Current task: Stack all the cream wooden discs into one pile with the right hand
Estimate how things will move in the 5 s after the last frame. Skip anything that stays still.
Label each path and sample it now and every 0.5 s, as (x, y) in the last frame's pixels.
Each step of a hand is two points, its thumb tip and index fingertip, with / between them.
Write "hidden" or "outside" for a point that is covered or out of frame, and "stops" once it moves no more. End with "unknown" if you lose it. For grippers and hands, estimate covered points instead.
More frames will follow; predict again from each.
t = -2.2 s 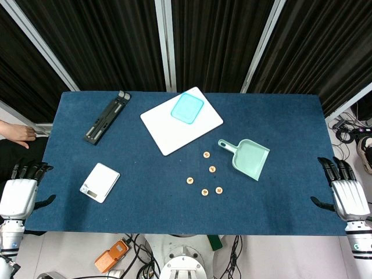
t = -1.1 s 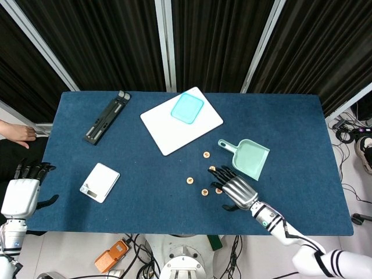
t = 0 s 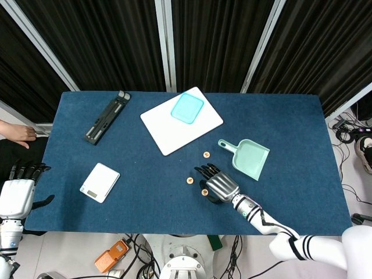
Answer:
cream wooden disc: (205, 192) (201, 187) (194, 180) (190, 180) stops
cream wooden disc: (212, 169) hidden hidden hidden hidden hidden (212, 169) (211, 168) (196, 177) (192, 180) (191, 180)
right robot hand: (208, 196)/(202, 188) (204, 191)/(199, 183) (196, 185)/(191, 176) (194, 184)/(188, 176) (199, 179)/(193, 170) (207, 174)/(201, 165) (214, 173)/(210, 164) (213, 172)/(209, 163) (199, 181)/(193, 173) (194, 184)/(189, 175) (194, 184)/(188, 176)

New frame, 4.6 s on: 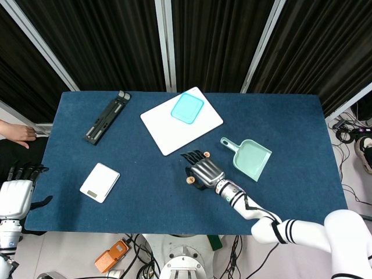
cream wooden disc: (206, 155) (206, 155) hidden (206, 155) (206, 155) (206, 155) (197, 169) (192, 178) stops
right robot hand: (194, 184)/(188, 176) (194, 184)/(188, 176) (202, 172)/(196, 161) (209, 163)/(202, 151) (210, 160)/(205, 150) (209, 160)/(204, 151) (200, 173)/(195, 165) (195, 182)/(189, 174) (194, 184)/(188, 176) (194, 184)/(187, 175) (200, 185)/(192, 174)

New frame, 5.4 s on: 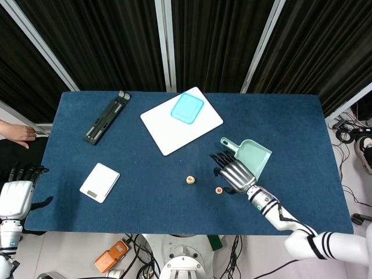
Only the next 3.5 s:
cream wooden disc: (219, 190) (219, 190) (219, 190) (215, 184) (198, 176) (191, 178) stops
right robot hand: (224, 188)/(216, 175) (226, 197)/(218, 184) (221, 195)/(216, 186) (218, 188)/(212, 180) (200, 181)/(194, 172) (194, 183)/(188, 174) (198, 180)/(191, 169) (212, 169)/(203, 153)

